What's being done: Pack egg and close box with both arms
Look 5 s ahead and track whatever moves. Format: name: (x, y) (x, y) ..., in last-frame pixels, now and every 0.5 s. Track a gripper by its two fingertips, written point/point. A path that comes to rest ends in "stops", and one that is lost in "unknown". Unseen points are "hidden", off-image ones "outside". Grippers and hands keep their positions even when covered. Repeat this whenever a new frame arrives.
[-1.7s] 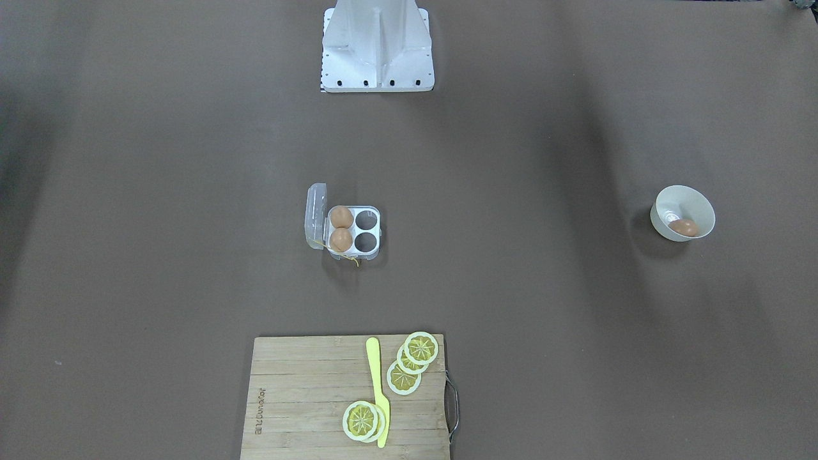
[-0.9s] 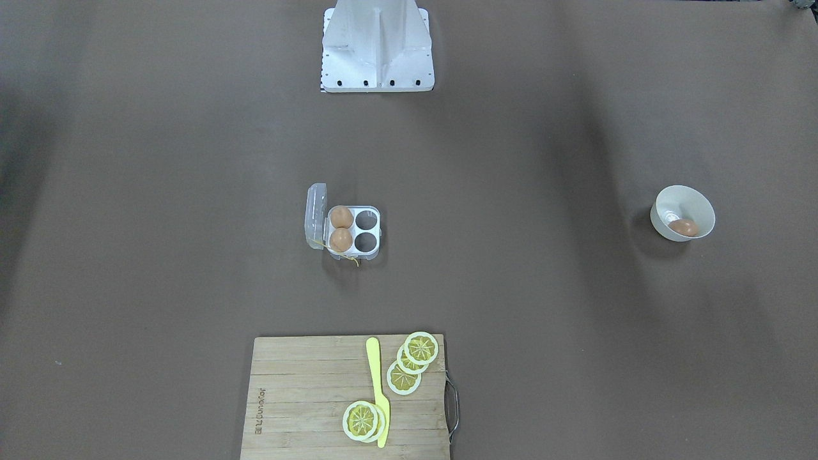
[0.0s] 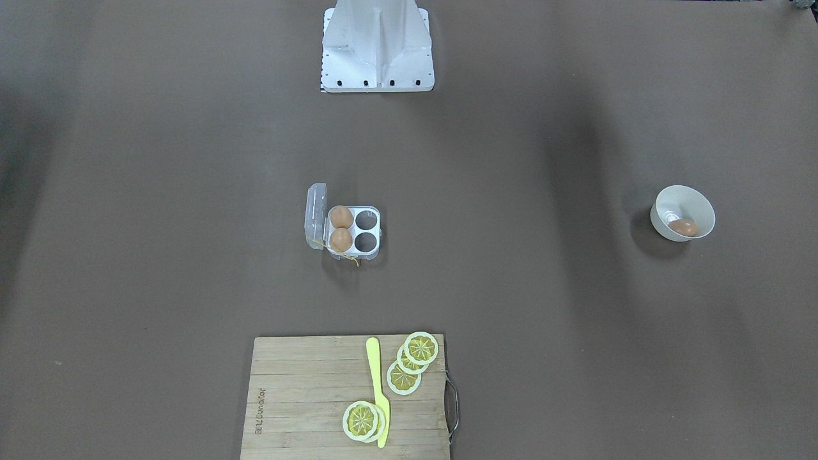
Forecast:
robot's left gripper: outside outside outside (813, 187)/(773, 189) (749, 193)/(710, 197) (729, 196)/(693, 198) (717, 201)/(680, 202) (719, 207)/(681, 206) (711, 215)/(674, 214) (707, 224)/(671, 222) (702, 225)/(666, 223)

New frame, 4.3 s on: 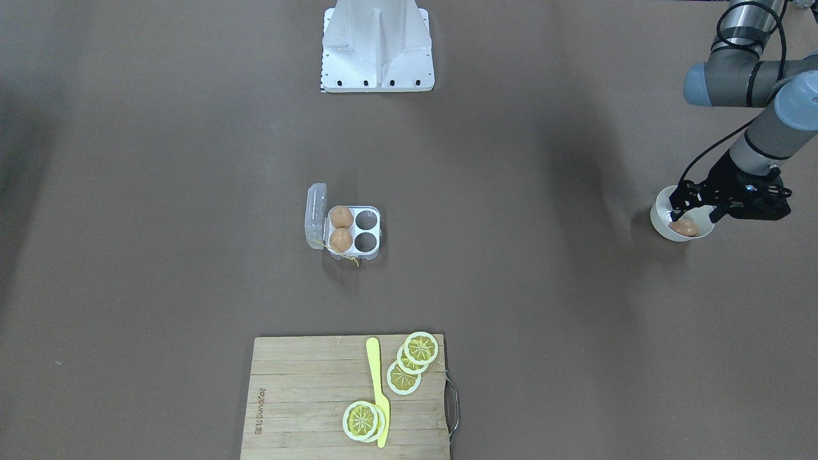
brown egg: (684, 229) (683, 228) (682, 228) (680, 229) (681, 229) (681, 230) (681, 231) (681, 229) (682, 223) (687, 206) (655, 201)
robot's left gripper: (709, 221)/(672, 219) (705, 225)/(669, 223) (698, 225)/(663, 222) (695, 227)/(659, 224) (692, 228)/(661, 225) (691, 228)/(660, 225) (688, 231)/(660, 229) (688, 231)/(660, 229) (691, 221)/(663, 218) (697, 201)/(668, 197) (684, 202)/(657, 199)

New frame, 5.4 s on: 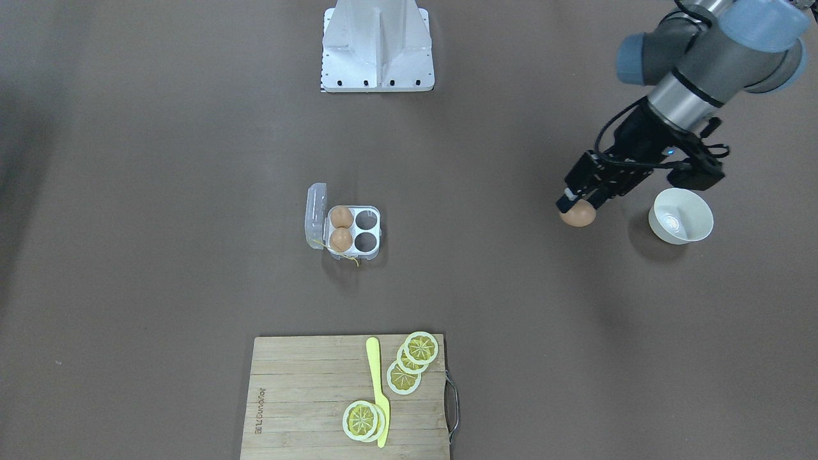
brown egg: (578, 213) (437, 211) (375, 212) (370, 217) stops
robot's left gripper: (587, 212)/(563, 211) (412, 209)/(387, 209) (379, 213)/(354, 213) (377, 213)/(353, 214) (376, 211)/(349, 211) (381, 208)/(346, 207) (407, 219)/(368, 219) (463, 215)/(425, 217) (485, 209)/(447, 212) (491, 212)/(454, 215) (493, 214)/(456, 218)
robot's right gripper: outside outside outside outside outside outside outside outside (94, 245)/(71, 249) (190, 232)/(189, 232) (264, 217)/(264, 217)

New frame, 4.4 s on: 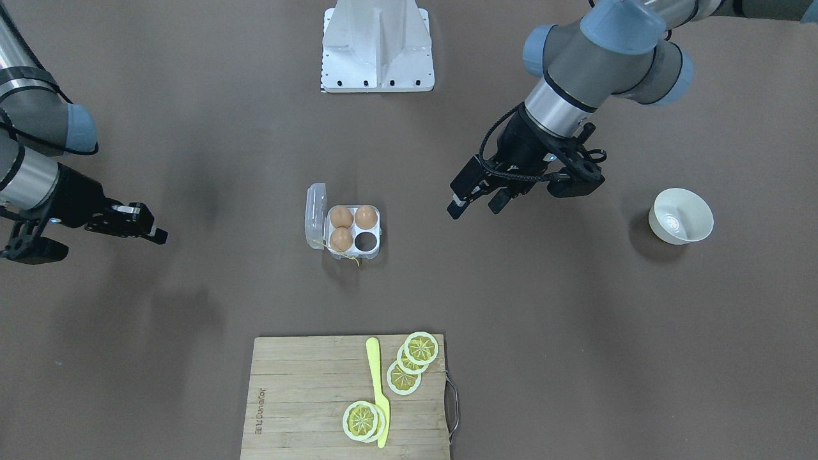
robot's left gripper: (490, 211)/(453, 215) (493, 213)/(456, 218) (493, 214)/(456, 218) (493, 214)/(456, 219) (495, 216)/(458, 221) (541, 234)/(500, 235) (702, 246)/(645, 243) outside outside outside outside
robot's right gripper: (172, 235)/(169, 236) (254, 220)/(254, 220) (301, 208)/(301, 208) (355, 200)/(354, 200) (355, 209)/(350, 210) (223, 261)/(189, 262) (28, 281)/outside outside outside outside outside

